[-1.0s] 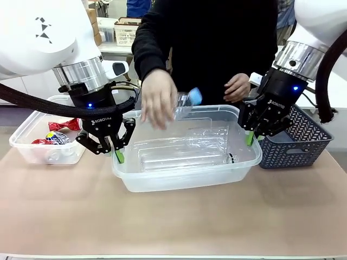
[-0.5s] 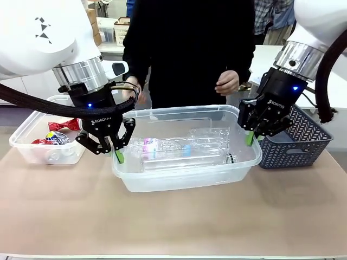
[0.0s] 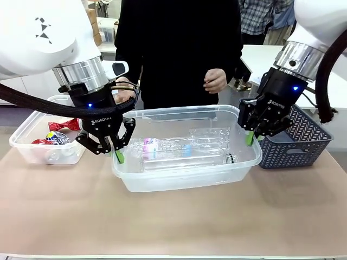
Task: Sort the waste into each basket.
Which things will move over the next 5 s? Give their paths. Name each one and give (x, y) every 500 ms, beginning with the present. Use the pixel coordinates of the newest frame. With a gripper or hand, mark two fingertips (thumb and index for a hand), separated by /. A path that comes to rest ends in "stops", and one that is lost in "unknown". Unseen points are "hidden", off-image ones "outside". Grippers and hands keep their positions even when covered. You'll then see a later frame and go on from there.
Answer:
clear plastic bin: (187, 147) (185, 144) (182, 138) (179, 132) (177, 127) (178, 127) (180, 127) (180, 127) (179, 126) (179, 127) (175, 111)
plastic bottle with blue cap: (158, 148) (157, 146) (156, 140) (156, 134) (155, 128) (157, 128) (159, 127) (159, 127) (159, 127) (159, 127) (161, 107)
clear bottle with dark neck ring: (186, 159) (185, 157) (182, 149) (179, 141) (176, 134) (178, 134) (179, 133) (179, 133) (178, 132) (178, 133) (170, 118)
clear plastic cup: (208, 139) (207, 136) (203, 132) (200, 127) (197, 122) (199, 122) (201, 122) (200, 122) (199, 122) (199, 122) (199, 112)
hand on the left: (134, 93)/(129, 106) (121, 94)/(145, 118) (124, 93)/(146, 118) (127, 93)/(147, 117) (130, 92)/(149, 117) (137, 93)/(152, 117) (143, 93)/(154, 117) (145, 93)/(155, 117) (144, 93)/(154, 116) (141, 96)/(154, 116) (135, 83)/(135, 98)
hand on the right: (205, 80)/(203, 86) (233, 93)/(209, 114) (228, 93)/(209, 114) (223, 94)/(209, 113) (218, 94)/(209, 113) (220, 95)/(211, 114) (222, 97)/(212, 115) (222, 97)/(211, 114) (220, 96)/(211, 114) (220, 98)/(210, 115) (224, 95)/(215, 122)
robot's left gripper: (121, 162)/(119, 162) (120, 159)/(118, 159) (121, 126)/(119, 127) (123, 135)/(122, 135) (123, 132)/(122, 132) (138, 128)/(112, 132) (140, 131)/(116, 135) (141, 131)/(113, 135) (141, 131)/(113, 135) (130, 117)/(100, 120) (107, 146)/(76, 148)
robot's right gripper: (249, 146)/(246, 145) (247, 143)/(244, 142) (229, 124)/(226, 123) (229, 131)/(227, 130) (230, 130)/(227, 129) (244, 129)/(221, 119) (242, 120)/(225, 110) (240, 120)/(218, 109) (240, 118)/(219, 106) (253, 117)/(233, 102) (281, 114)/(263, 89)

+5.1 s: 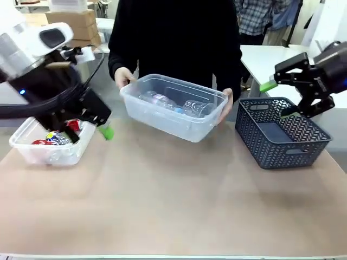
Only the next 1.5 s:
clear plastic bin: (174, 107) (130, 127) (119, 131) (119, 131)
plastic bottle with blue cap: (161, 102) (141, 121) (136, 125) (136, 126)
clear bottle with dark neck ring: (168, 114) (121, 124) (113, 126) (113, 126)
clear plastic cup: (199, 109) (141, 136) (127, 142) (127, 142)
hand on the left: (134, 80)/(130, 93) (129, 95)/(125, 100) outside outside
hand on the right: (225, 94)/(216, 123) (170, 114)/(163, 130) (207, 119)/(209, 125) (219, 120)/(223, 123)
robot's left gripper: (108, 139)/(77, 143) (86, 98)/(67, 118) outside outside/(8, 79)
robot's right gripper: (280, 114)/(262, 90) (292, 107)/(286, 68) (326, 104)/(330, 66) (330, 100)/(334, 58)

